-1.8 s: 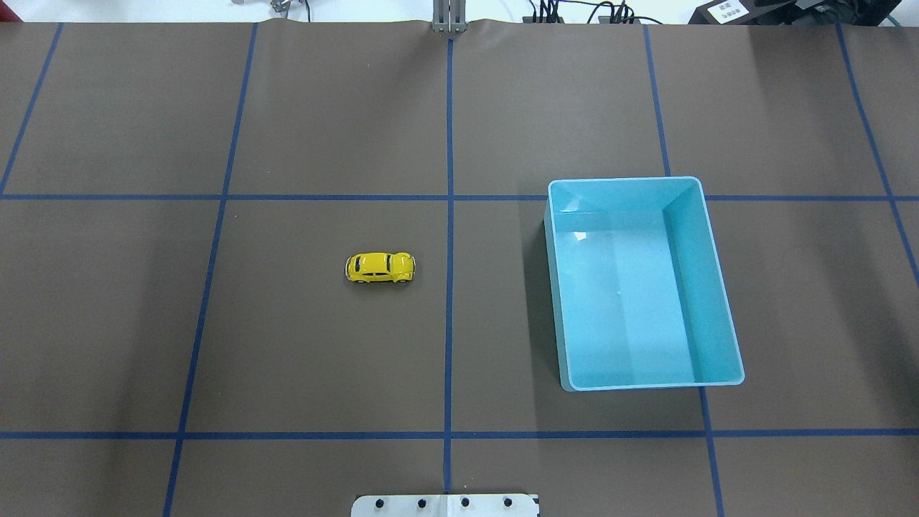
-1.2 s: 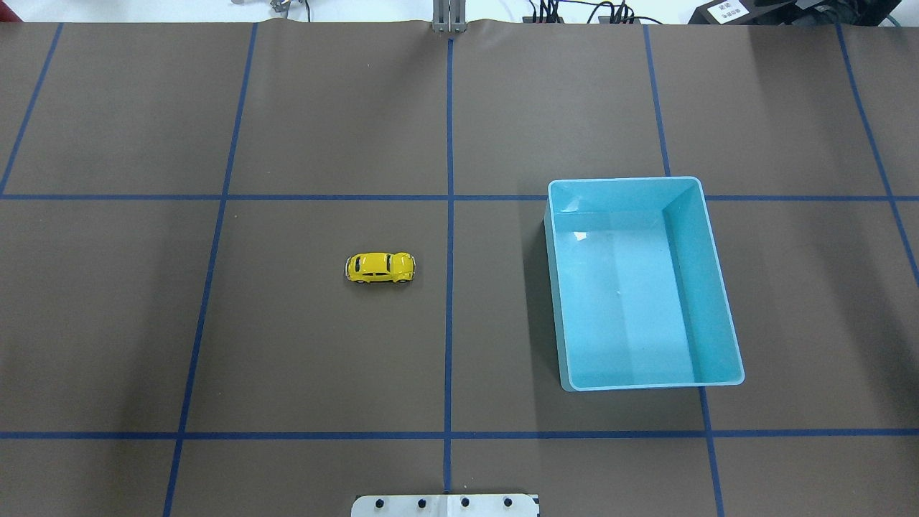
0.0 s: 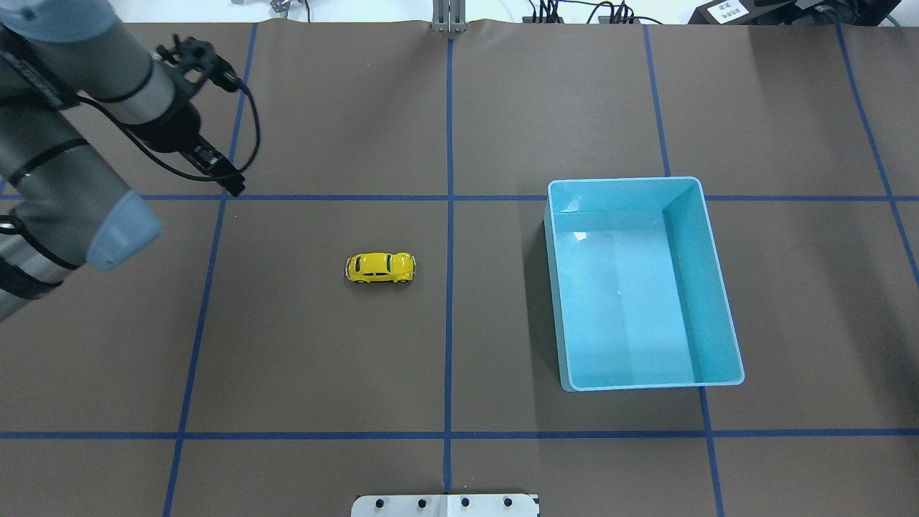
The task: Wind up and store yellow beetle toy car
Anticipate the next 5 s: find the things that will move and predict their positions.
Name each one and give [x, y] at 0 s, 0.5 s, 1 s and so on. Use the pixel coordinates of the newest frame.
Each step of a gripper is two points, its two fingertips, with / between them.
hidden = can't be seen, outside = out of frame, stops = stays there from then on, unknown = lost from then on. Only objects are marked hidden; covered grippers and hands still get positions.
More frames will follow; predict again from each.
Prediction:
yellow beetle toy car: [381, 267] [381, 267] hidden hidden [381, 267] [381, 267] [381, 267] [381, 267] [383, 257] hidden [273, 211]
robot's left gripper: [206, 162]/[243, 194] [326, 208]/[350, 255] [380, 212]/[388, 262] [396, 234]/[399, 283] [398, 245]/[400, 295] [395, 242]/[396, 291] [400, 243]/[400, 292] [401, 248]/[401, 287] [406, 247]/[406, 274] [368, 212]/[368, 240] [308, 199]/[304, 226]

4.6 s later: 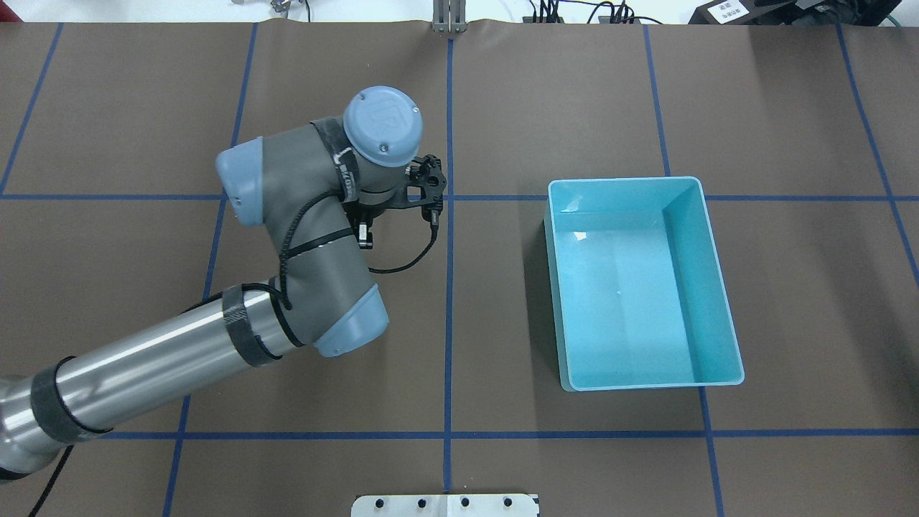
yellow beetle toy car: hidden [273, 211] [256, 220] [237, 229] [233, 234] [232, 235] [229, 236] [225, 239] [216, 243] [197, 248] [177, 249]
robot's left gripper: [357, 208]/[357, 236] [299, 200]/[295, 227] [271, 205]/[268, 232] [252, 217]/[249, 244] [253, 224]/[247, 251] [253, 225]/[248, 251] [250, 227]/[244, 253] [247, 229]/[241, 255] [241, 232]/[235, 257] [223, 236]/[216, 262] [203, 238]/[196, 264]

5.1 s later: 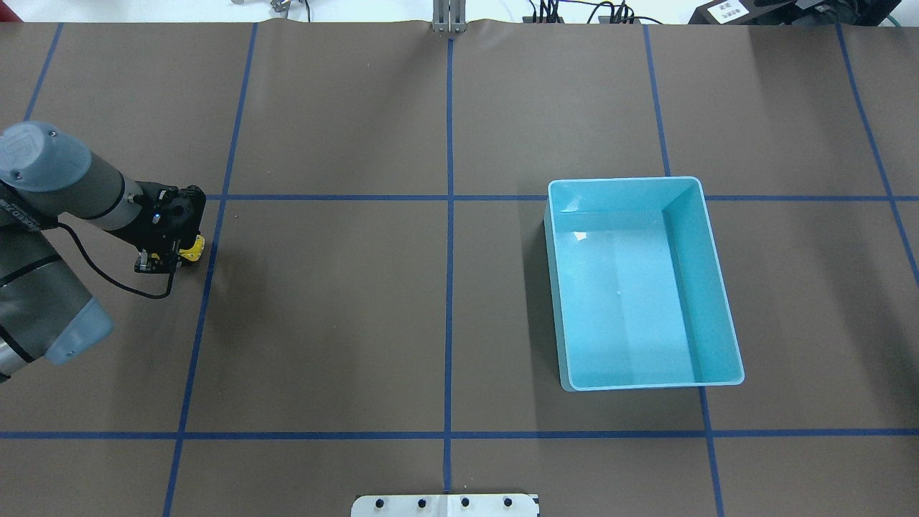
yellow beetle toy car: [172, 250] [159, 250] [151, 251] [138, 251] [126, 250] [117, 249] [109, 248] [103, 248] [99, 248] [95, 249] [186, 271]
robot's left gripper: [199, 237]/[191, 263] [186, 239]/[178, 265] [180, 240]/[171, 266] [168, 241]/[158, 266] [155, 239]/[145, 264] [143, 237]/[132, 263] [139, 236]/[128, 261] [129, 241]/[118, 266] [126, 242]/[115, 267] [124, 242]/[113, 267] [124, 231]/[106, 272]

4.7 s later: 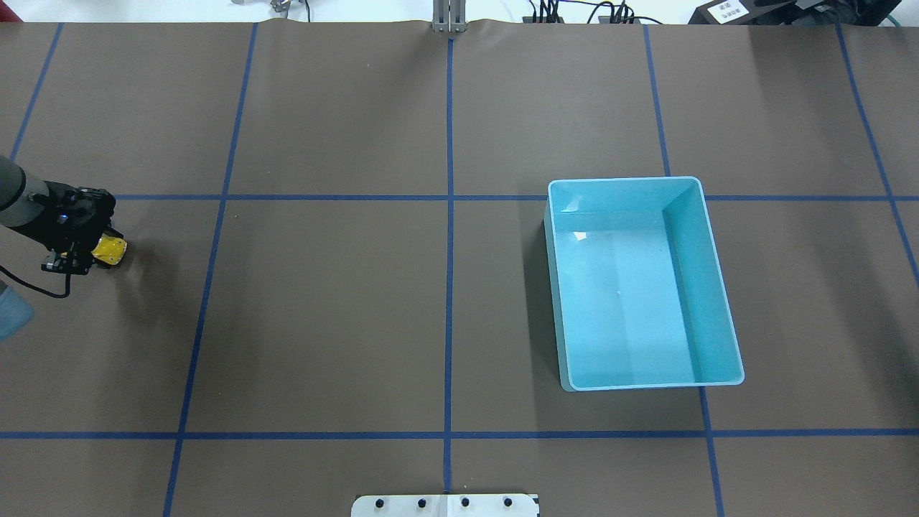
yellow beetle toy car: [93, 250] [262, 288] [430, 327] [503, 343] stops
robot's left gripper: [124, 239]/[111, 267] [123, 228]/[103, 274] [123, 228]/[103, 274] [119, 225]/[99, 271] [72, 195]/[68, 242] outside/[23, 203] outside outside outside outside outside
robot's right gripper: outside outside outside outside outside outside [845, 136]/[899, 115] [720, 190]/[762, 147] [567, 295]/[588, 232] [512, 357]/[515, 292] [510, 380]/[507, 320]

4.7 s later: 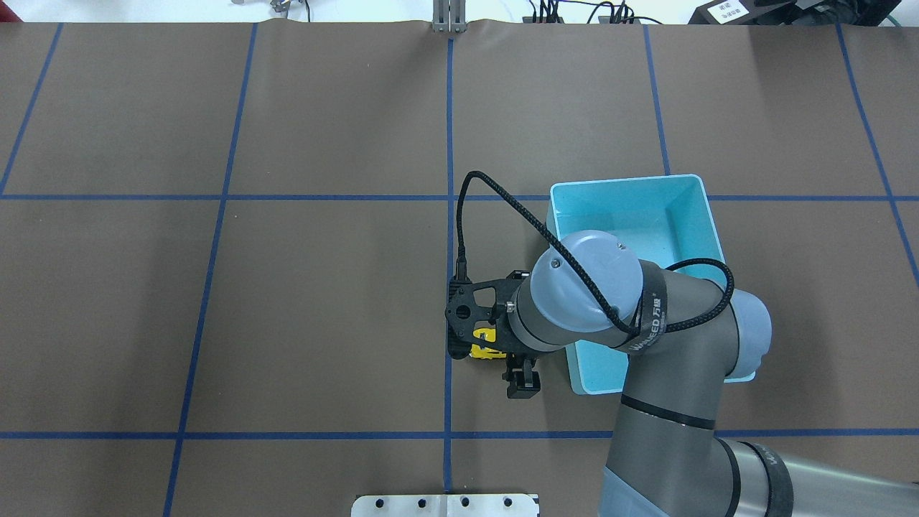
yellow beetle toy car: [503, 343] [503, 343] [503, 343] [503, 343] [500, 343] [490, 340] [491, 311] [540, 250] [636, 257] [641, 273] [636, 287]
robot's right gripper: [508, 374]/[507, 312] [511, 379]/[508, 321] [516, 368]/[512, 311] [512, 367]/[509, 311] [501, 367]/[498, 313] [493, 358]/[491, 329] [465, 332]/[465, 303] [539, 251]/[536, 221] [636, 273]/[629, 244] [634, 289]/[628, 263] [635, 303]/[627, 277]

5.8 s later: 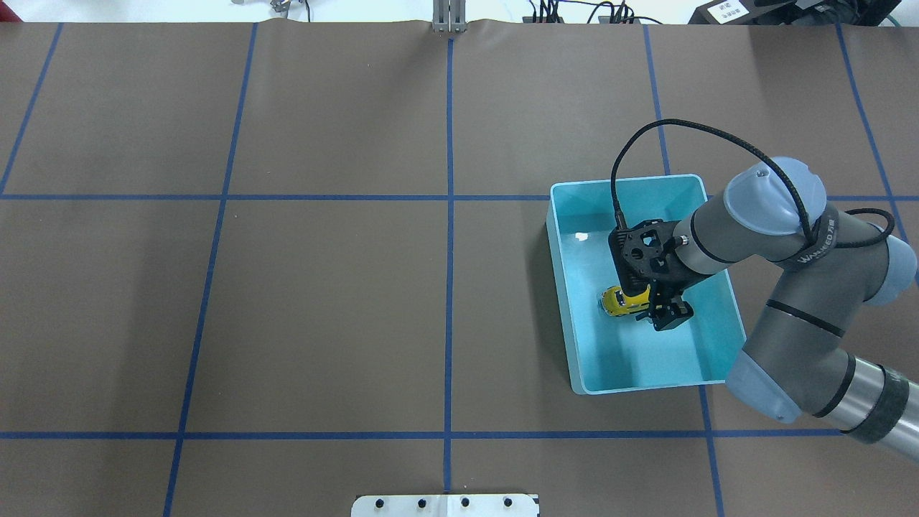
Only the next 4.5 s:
robot's right gripper: [639, 315]/[625, 267] [658, 242]/[663, 187] [810, 142]/[860, 116] outside outside outside stops

